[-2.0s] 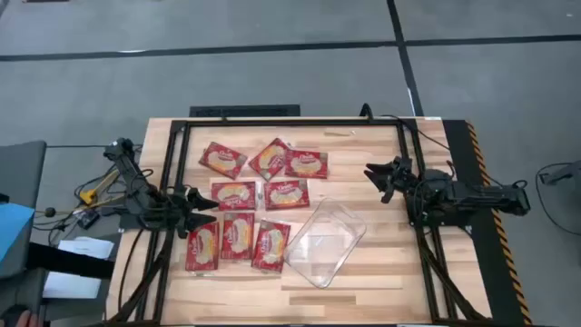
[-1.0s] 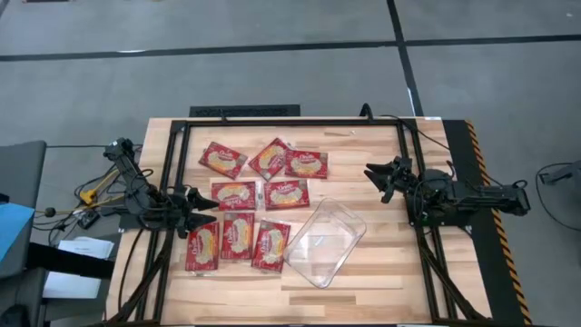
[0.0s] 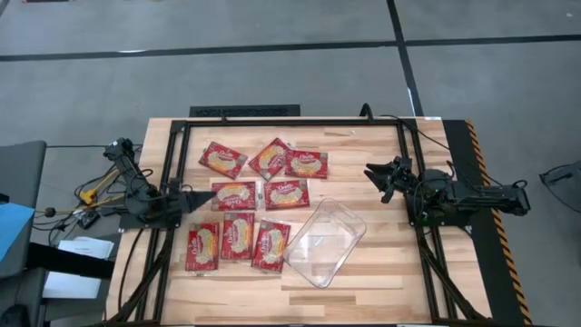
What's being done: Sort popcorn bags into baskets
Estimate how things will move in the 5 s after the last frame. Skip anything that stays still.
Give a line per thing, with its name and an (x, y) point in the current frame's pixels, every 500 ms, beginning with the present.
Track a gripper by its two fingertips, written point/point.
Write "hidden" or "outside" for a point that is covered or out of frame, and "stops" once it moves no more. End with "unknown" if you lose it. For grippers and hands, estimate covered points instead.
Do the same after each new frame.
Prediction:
robot's left gripper: (216, 191)/(214, 193) (211, 182)/(211, 183) (210, 177)/(209, 174) (196, 144)/(192, 144) (192, 146)/(204, 145) (216, 147)/(232, 150) (274, 154)/(285, 154) (282, 170)/(294, 169) (285, 166)/(298, 165) (291, 166)/(300, 165) (292, 165)/(296, 164)
robot's right gripper: (364, 171)/(367, 165) (364, 171)/(367, 165) (367, 166)/(368, 162) (373, 160)/(373, 156) (357, 150)/(364, 143) (332, 141)/(341, 133) (335, 160)/(343, 156) (335, 165)/(344, 163) (336, 159)/(344, 158) (330, 165)/(337, 163) (319, 169)/(324, 167)

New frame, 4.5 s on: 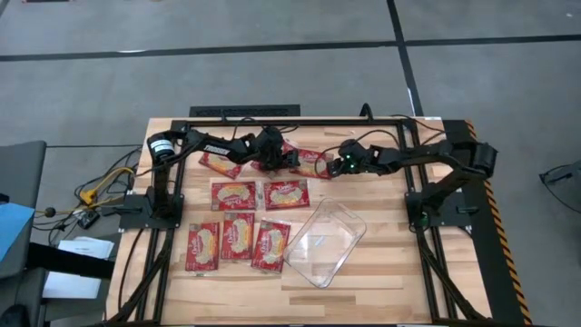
red popcorn bag: (310, 163) (310, 164) (309, 165) (305, 171) (304, 193) (312, 219) (316, 235) (315, 244) stops
robot's left gripper: (291, 166)/(300, 165) (292, 165)/(296, 164) (296, 167)/(297, 167) (297, 164)/(298, 164) (288, 184)/(288, 184) (307, 207)/(306, 208) (310, 220)/(309, 221) (313, 232)/(312, 232) (314, 236)/(314, 237) (319, 234)/(315, 238) (325, 223)/(316, 232)
robot's right gripper: (330, 165)/(337, 163) (319, 169)/(324, 167) (320, 157)/(325, 155) (340, 143)/(344, 141) (345, 143)/(349, 140) (355, 142)/(359, 140) (361, 139)/(365, 136) stops

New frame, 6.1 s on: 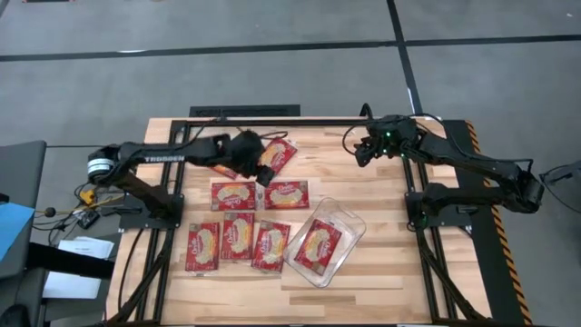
red popcorn bag: (274, 156) (274, 156) (275, 156) (284, 157) (287, 159) (290, 153) (294, 161) (300, 189) (306, 218) (318, 236) (319, 247)
robot's left gripper: (265, 171)/(273, 176) (254, 154)/(267, 155) (261, 155)/(272, 157) (268, 164)/(276, 166) (273, 167)/(273, 167) (279, 157)/(279, 157) (283, 155)/(283, 155) (288, 192)/(288, 192) (293, 221)/(293, 221) (312, 238)/(312, 238) (309, 245)/(309, 245)
robot's right gripper: (352, 145)/(360, 139) (340, 144)/(349, 139) (334, 147)/(343, 142) (334, 147)/(342, 142) (334, 147)/(342, 142) (339, 137)/(346, 133) (345, 134)/(350, 131) stops

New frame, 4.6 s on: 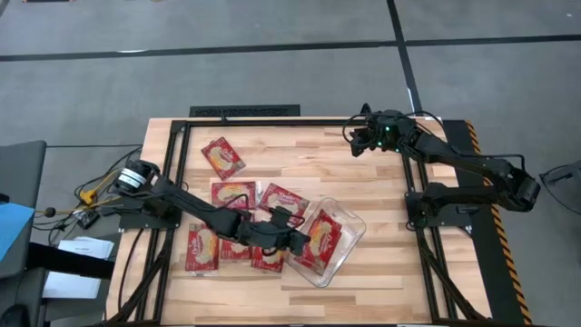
red popcorn bag: (222, 158) (222, 158) (222, 158) (222, 158) (222, 158) (222, 158) (222, 158) (223, 158) (235, 149) (243, 147) (252, 148)
robot's left gripper: (311, 239)/(311, 239) (309, 247)/(309, 247) (307, 243)/(307, 244) (305, 236)/(313, 238) (271, 204)/(279, 209) (210, 160)/(229, 160) (209, 164)/(224, 159) (211, 169)/(224, 161) (221, 163)/(231, 157) (234, 157)/(235, 157) (242, 149)/(242, 149)

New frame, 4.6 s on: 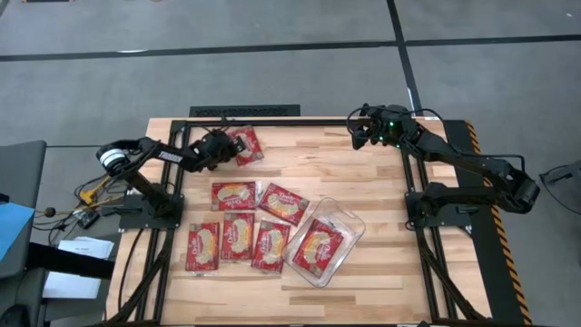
red popcorn bag: (244, 146) (254, 149) (264, 151) (284, 180) (303, 209) (315, 230) (317, 237) (315, 239) stops
robot's left gripper: (235, 157)/(235, 157) (244, 149)/(244, 149) (254, 150)/(254, 150) (278, 175)/(278, 175) (308, 213)/(308, 213) (308, 227)/(308, 227) (310, 232)/(310, 232) (306, 233)/(308, 233) (298, 227)/(305, 229) (270, 202)/(278, 206) (209, 186)/(227, 190)

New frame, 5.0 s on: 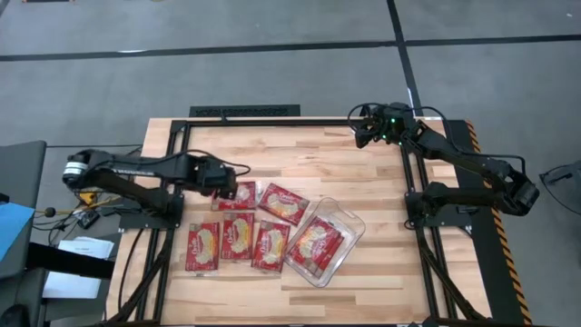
red popcorn bag: (233, 195) (233, 195) (233, 195) (245, 195) (253, 195) (251, 181) (266, 178) (280, 174) (296, 196) (307, 222) (314, 224)
red popcorn bag: (283, 203) (283, 203) (283, 203) (288, 203) (292, 203) stops
robot's left gripper: (209, 186)/(227, 190) (211, 197)/(226, 196) (212, 198)/(226, 197) (224, 198)/(228, 197) (236, 193)/(236, 193) (244, 173)/(244, 173) (248, 160)/(248, 160) (273, 169)/(273, 169) (300, 190)/(300, 190) (312, 219)/(312, 219) (324, 220)/(324, 220)

